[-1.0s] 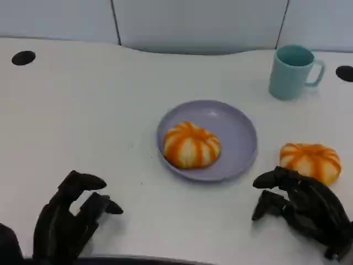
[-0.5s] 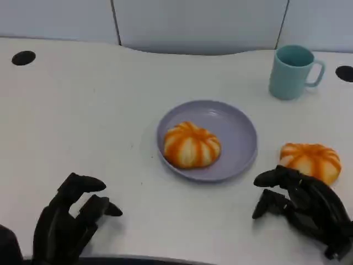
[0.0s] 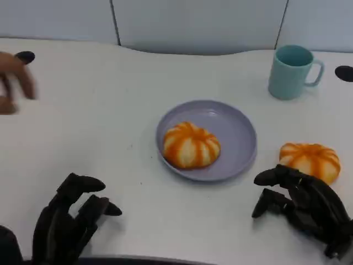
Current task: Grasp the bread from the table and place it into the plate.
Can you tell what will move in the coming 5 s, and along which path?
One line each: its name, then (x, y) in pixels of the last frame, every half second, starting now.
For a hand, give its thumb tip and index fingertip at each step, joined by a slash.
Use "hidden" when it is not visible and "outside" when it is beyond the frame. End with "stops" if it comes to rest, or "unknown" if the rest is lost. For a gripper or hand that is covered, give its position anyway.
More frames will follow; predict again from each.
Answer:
orange striped bread roll: (192, 145) (156, 127) (120, 109) (95, 131) (100, 144) stops
human hand: (15, 110)/(33, 98) (49, 112)/(61, 94) (82, 114)/(90, 89) (85, 145)/(92, 117) (89, 162)/(98, 131) (85, 163)/(96, 131) (82, 159)/(94, 132) (81, 160)/(93, 132) (82, 161)/(94, 132) outside outside

